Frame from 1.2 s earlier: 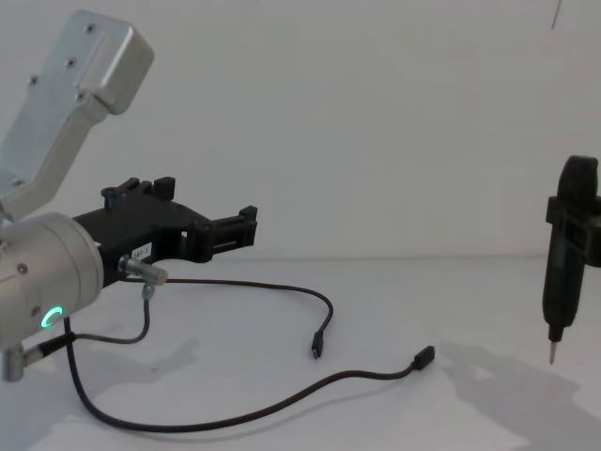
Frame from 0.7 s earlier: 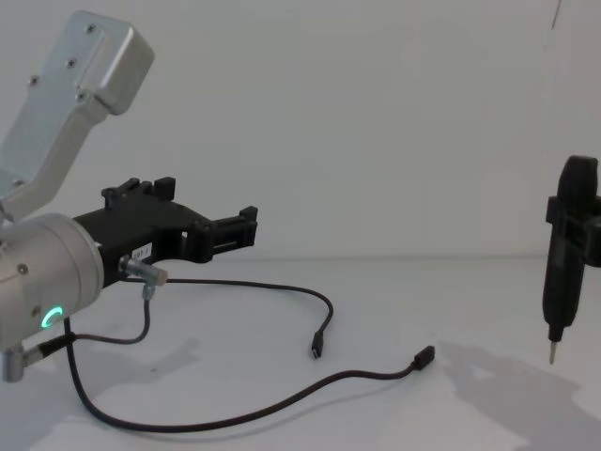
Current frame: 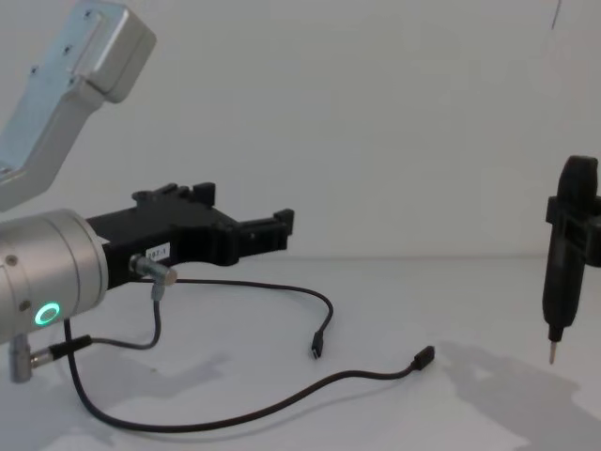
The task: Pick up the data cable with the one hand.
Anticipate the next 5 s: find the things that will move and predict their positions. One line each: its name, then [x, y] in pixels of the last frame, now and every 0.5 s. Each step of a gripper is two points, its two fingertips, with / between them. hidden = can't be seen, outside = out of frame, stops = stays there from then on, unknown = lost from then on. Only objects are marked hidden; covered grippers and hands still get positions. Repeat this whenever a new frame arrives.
black data cable: [227, 357] [227, 357] [227, 357] [227, 357] [227, 357] [227, 357] [227, 357] [225, 357] [221, 356] [216, 348] [210, 339]
robot's left gripper: [216, 187]/[291, 215] [254, 244]/[321, 276] [286, 317]/[345, 361] [302, 334]/[364, 378] [311, 347]/[376, 392] [329, 361]/[375, 394] [343, 373]/[357, 383] [345, 376]/[350, 380] [330, 367]/[334, 370] [309, 327]/[314, 329] [300, 318]/[304, 321]

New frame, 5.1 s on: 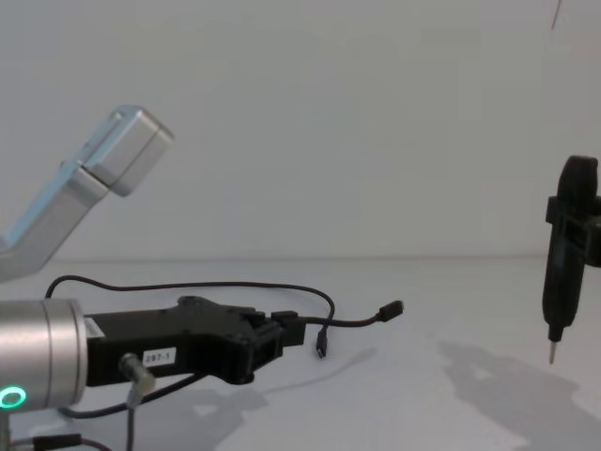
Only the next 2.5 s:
black test pen: [567, 250] [530, 210] [478, 193] [445, 213] [433, 207] [433, 212]
robot's left gripper: [297, 317]/[301, 320] [289, 314]/[293, 317] stops
robot's right gripper: [551, 211]/[575, 208] [517, 158]/[541, 157] [464, 154]/[486, 157] [439, 174]/[461, 178] [428, 169]/[449, 174] [428, 176]/[449, 181]

